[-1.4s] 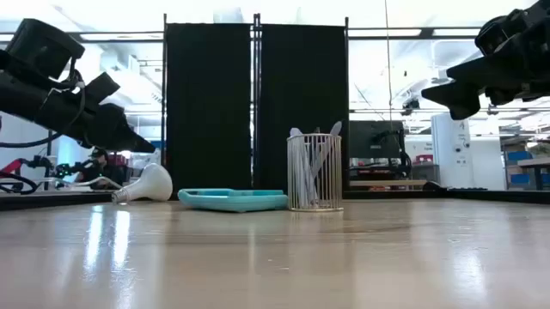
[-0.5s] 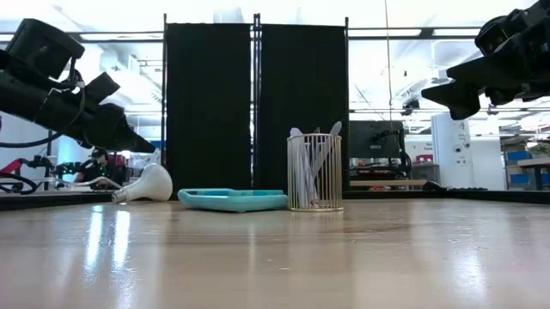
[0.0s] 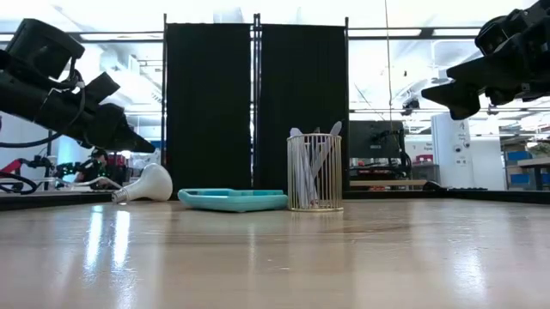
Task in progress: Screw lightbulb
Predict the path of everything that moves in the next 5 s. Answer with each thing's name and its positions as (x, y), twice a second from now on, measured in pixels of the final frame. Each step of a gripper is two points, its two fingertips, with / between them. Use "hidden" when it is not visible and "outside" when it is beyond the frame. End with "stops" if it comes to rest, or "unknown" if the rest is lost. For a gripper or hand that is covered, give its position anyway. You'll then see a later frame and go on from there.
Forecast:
robot's left gripper: (144, 150)/(153, 152) (144, 150)/(153, 152) (151, 143)/(163, 130) (154, 121)/(167, 102) (170, 90)/(163, 58) (79, 15)/outside outside outside outside outside outside

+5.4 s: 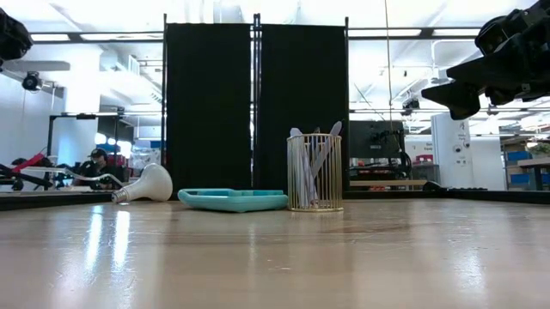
lamp with round wooden base: hidden hidden hidden (22, 99) (124, 110) (132, 98) (127, 125) (127, 132) (126, 140) stops
robot's left gripper: outside outside outside outside (164, 77)/(162, 75) (161, 66)/(160, 64) (160, 95)/(159, 92) (167, 108)/(167, 106) (175, 115)/(174, 113) (164, 135)/(161, 128) (145, 136)/(140, 132)
robot's right gripper: (445, 77)/(422, 95) (445, 77)/(422, 95) (445, 77)/(422, 95) (445, 77)/(422, 95) (445, 77)/(422, 95) (445, 77)/(422, 95) (441, 86)/(419, 80) (441, 87)/(420, 77) (440, 43)/(419, 56) outside/(429, 17) outside/(428, 18)

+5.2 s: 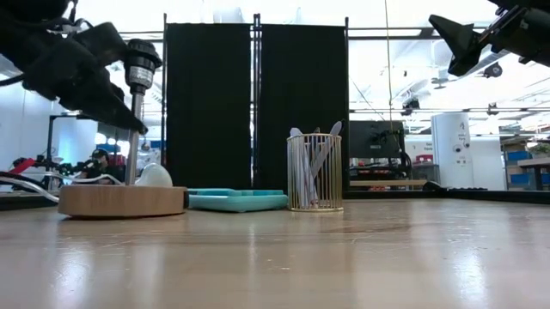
lamp with round wooden base: (125, 142) (125, 142) (135, 135) (152, 134) (172, 135) (202, 130) (244, 128) (259, 132) (241, 133) (224, 133) (224, 133)
robot's left gripper: (146, 133)/(141, 131) (145, 136)/(140, 134) (155, 124)/(154, 123) (187, 124)/(186, 123) (214, 119)/(214, 117) (242, 110)/(243, 107) (300, 98)/(302, 94) (291, 105)/(293, 102) (279, 159)/(282, 155) (246, 170)/(246, 163) (187, 149)/(181, 140)
robot's right gripper: outside/(428, 19) outside/(428, 19) outside/(425, 24) outside/(425, 25) outside/(425, 25) outside/(425, 25) outside/(425, 26) (439, 7)/(421, 37) (436, 10)/(418, 42) (415, 39)/(407, 64) (389, 42)/(386, 62)

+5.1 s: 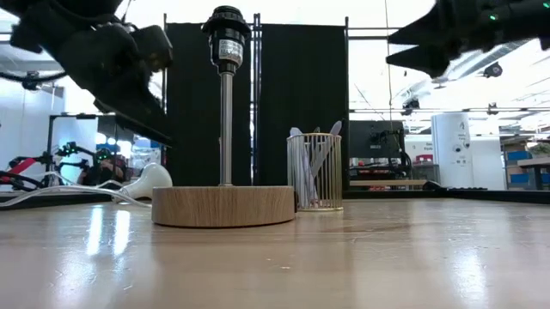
white light bulb: (146, 184) (146, 184) (146, 184) (146, 184) (146, 184) (146, 184) (159, 176) (183, 122) (208, 22) hidden hidden
robot's left gripper: (176, 143)/(172, 133) (162, 133)/(175, 124) (131, 144)/(150, 143) (134, 168)/(153, 171) (126, 184)/(147, 189) (122, 199)/(139, 204) (135, 194)/(144, 195) (190, 142)/(198, 136) (221, 17)/(223, 3) outside outside
robot's right gripper: (381, 45)/(381, 62) (345, 18)/(350, 40) outside/(352, 19) outside/(369, 15) outside/(390, 5) outside/(393, 10) outside/(400, 27) outside outside outside outside

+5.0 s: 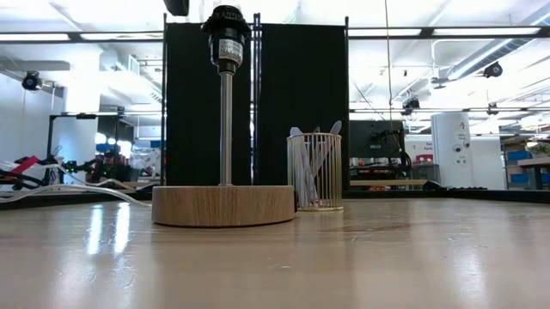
robot's left gripper: outside outside outside outside outside outside (189, 9)/outside (203, 25)/outside (213, 56)/(212, 30) (213, 56)/(209, 33) (218, 87)/(212, 71)

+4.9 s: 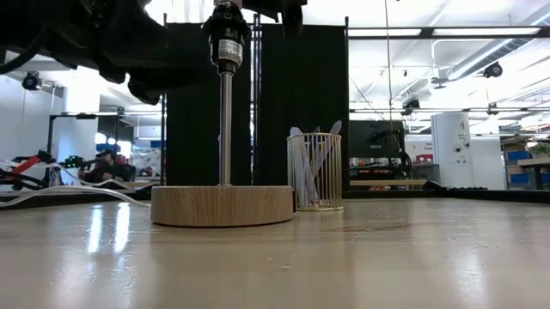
lamp with round wooden base: (223, 133) (225, 132) (225, 132) (226, 132) (226, 131) (218, 131) (211, 126) (210, 129) (210, 128) (209, 127) (205, 131)
white light bulb: (228, 0) (230, 0) (230, 0) (232, 0) (233, 0) (239, 0) (245, 0) (244, 0) (237, 0) (232, 0) (229, 0)
robot's left gripper: (215, 79)/(209, 61) (226, 84)/(225, 72) (225, 76)/(226, 64) (242, 65)/(241, 50) (241, 62)/(242, 51) (240, 65)/(245, 55) (241, 60)/(249, 51) (238, 65)/(246, 55) (241, 57)/(246, 44) (236, 42)/(237, 26) (231, 51)/(230, 35)
robot's right gripper: outside outside outside outside outside outside/(229, 8) (227, 2)/(240, 15) (226, 1)/(239, 15) outside/(232, 8) outside outside

